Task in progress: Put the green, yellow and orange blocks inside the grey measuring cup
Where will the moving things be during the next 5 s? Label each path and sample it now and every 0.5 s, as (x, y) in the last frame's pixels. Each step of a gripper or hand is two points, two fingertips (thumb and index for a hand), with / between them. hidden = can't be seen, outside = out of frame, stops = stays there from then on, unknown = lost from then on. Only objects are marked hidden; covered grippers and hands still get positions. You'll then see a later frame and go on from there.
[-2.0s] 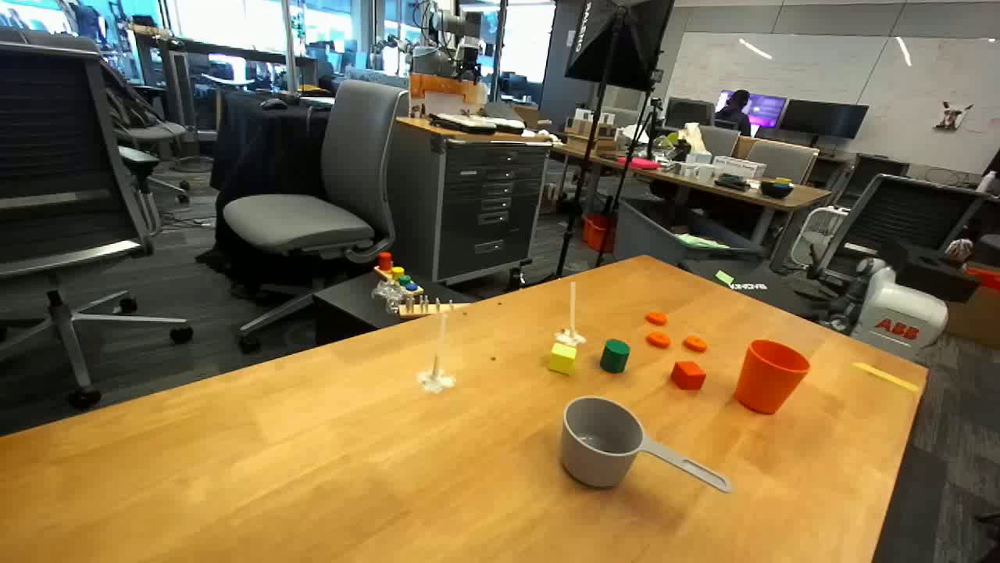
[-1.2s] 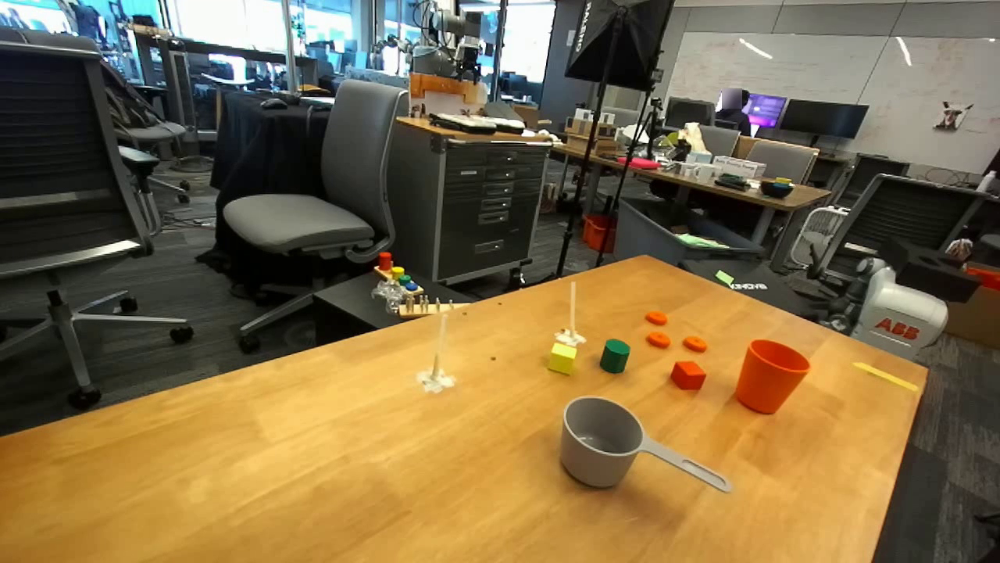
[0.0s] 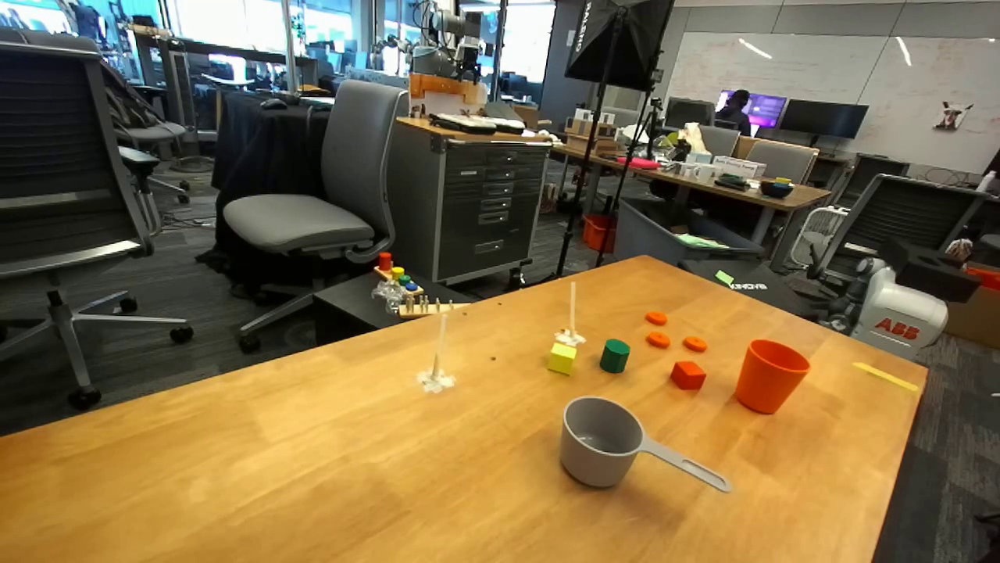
human hand: outside (985, 313)/(964, 322) (941, 344)/(920, 361) outside outside (972, 379)/(950, 386) (953, 405)/(931, 418) outside outside outside outside
gripper: outside outside/(946, 108) (823, 158)/(756, 178) (795, 178)/(729, 193) (775, 217)/(711, 233) (743, 258)/(681, 272) (692, 294)/(629, 297) (685, 304)/(623, 306) (646, 324)/(591, 314) (633, 343)/(578, 329) (638, 354)/(583, 338)

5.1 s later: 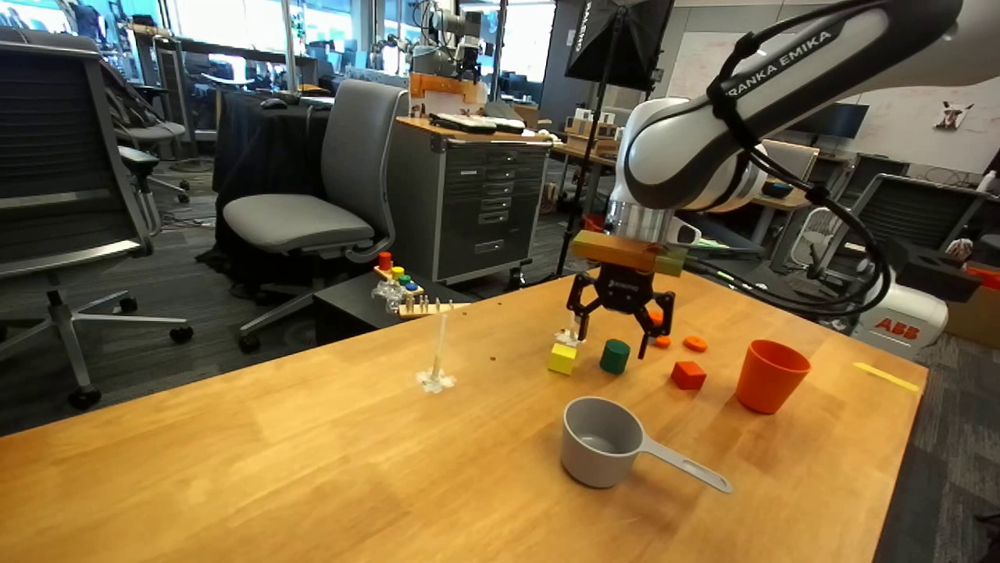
green cylinder block: (614, 357) (597, 337) (579, 317) (570, 312) (591, 363) (610, 411) (604, 423) (598, 436) (592, 447) stops
human hand: outside outside outside outside outside outside outside outside (967, 385)/(935, 380) (958, 407)/(932, 418) (961, 416)/(938, 430)
gripper: (640, 357)/(584, 341) (636, 369)/(598, 358) (618, 355)/(592, 346) (571, 317)/(541, 304) (601, 394)/(563, 382) (632, 427)/(591, 417) (667, 399)/(600, 388) (678, 346)/(608, 337) (633, 320)/(571, 306) (604, 344)/(548, 330) (590, 361)/(536, 347)

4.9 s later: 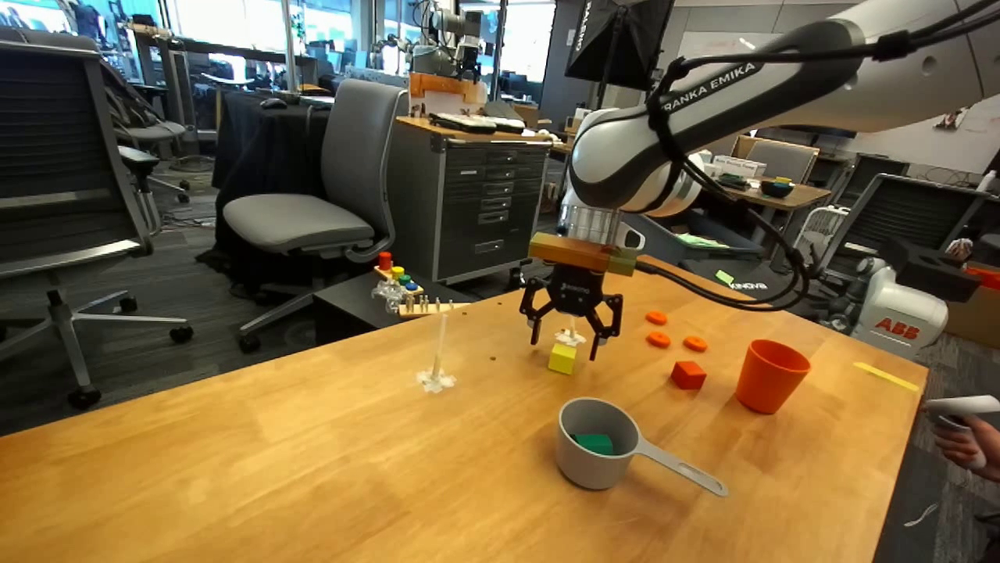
yellow cube block: (562, 358) (561, 358) (535, 357) (520, 372) (543, 363) (604, 330) (617, 353) (631, 376) (633, 395) (617, 407) (602, 420)
human hand: (958, 414)/(934, 428) (980, 428)/(956, 439) outside outside outside outside outside outside outside outside outside
gripper: (591, 359)/(537, 345) (576, 370)/(527, 358) (545, 370)/(522, 363) (532, 391)/(505, 383) (556, 374)/(524, 366) (627, 349)/(589, 341) (671, 391)/(633, 384) (666, 406)/(631, 399) (651, 408)/(617, 401) (638, 422)/(604, 415) (647, 423)/(578, 409)

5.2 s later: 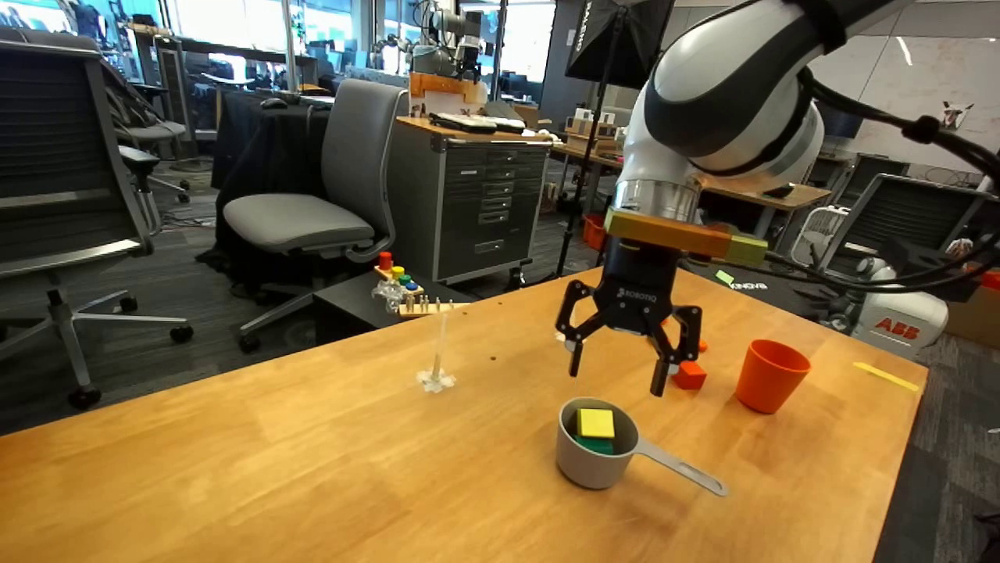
gripper: (654, 395)/(577, 378) (684, 321)/(617, 304) (705, 335)/(643, 323) (715, 356)/(655, 346) (754, 361)/(692, 365) (752, 344)/(692, 351) (744, 346)/(686, 354) (717, 335)/(663, 343) (704, 340)/(650, 347) (675, 359)/(620, 358) (674, 361)/(619, 358)

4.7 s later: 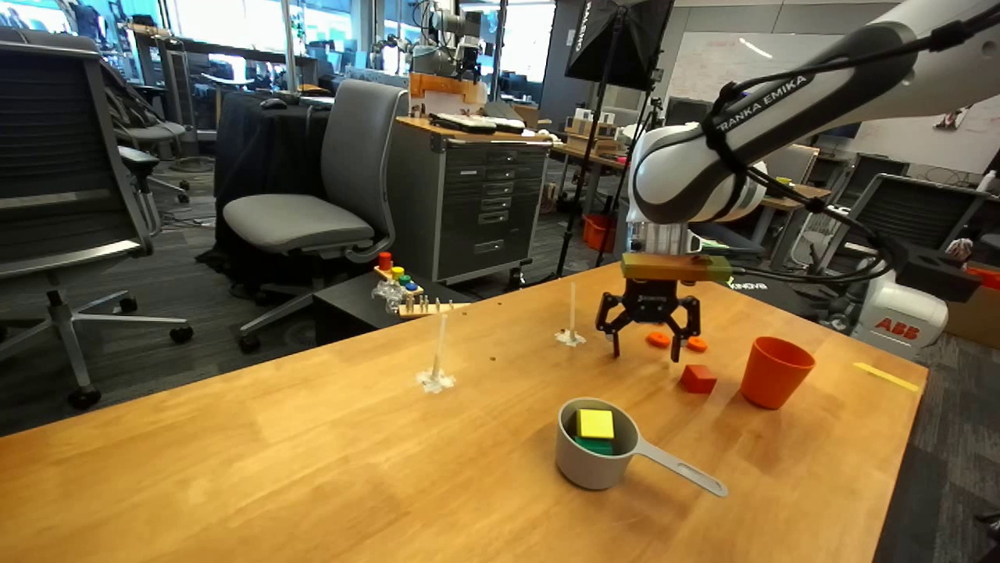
human hand: outside outside (969, 283)/(941, 280) (993, 283)/(976, 288) outside outside outside outside outside outside outside
gripper: (673, 361)/(618, 358) (677, 362)/(621, 358) (693, 357)/(634, 354) (664, 363)/(607, 351) (612, 369)/(563, 338) (595, 368)/(552, 330) (546, 364)/(527, 316) (562, 369)/(553, 316) (613, 366)/(608, 317) (625, 374)/(620, 331) (645, 375)/(642, 339)

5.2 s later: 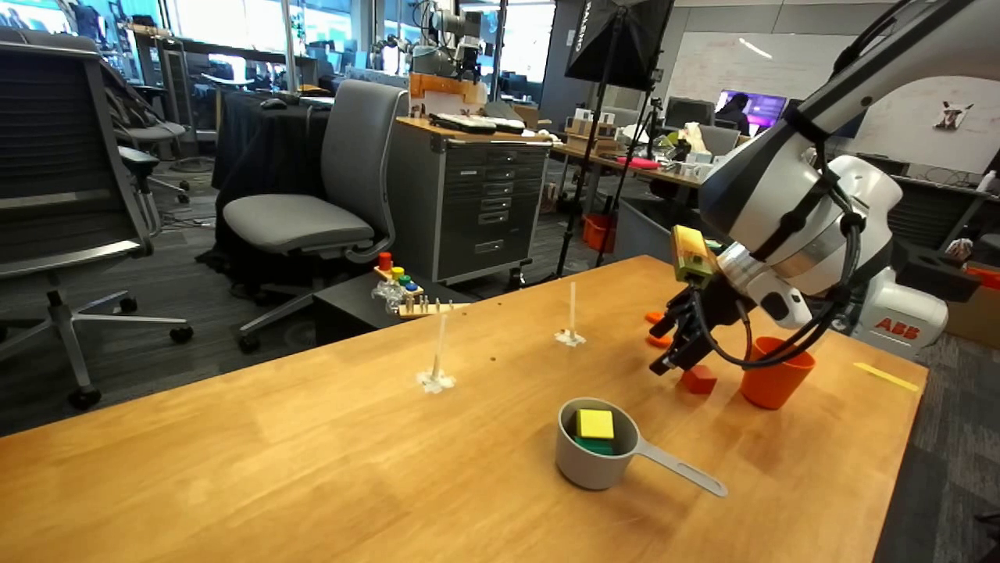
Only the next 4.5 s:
orange cube block: (698, 378) (698, 378) (698, 378) hidden (698, 378) (697, 374) (695, 369) (684, 363) (663, 356) (644, 350)
gripper: (654, 372)/(652, 338) (646, 388)/(640, 353) (647, 411)/(637, 372) (660, 407)/(649, 369) (675, 390)/(664, 352) (691, 400)/(680, 361) (700, 391)/(691, 360) (696, 378)/(691, 362) (682, 376)/(676, 359) (641, 368)/(633, 348)

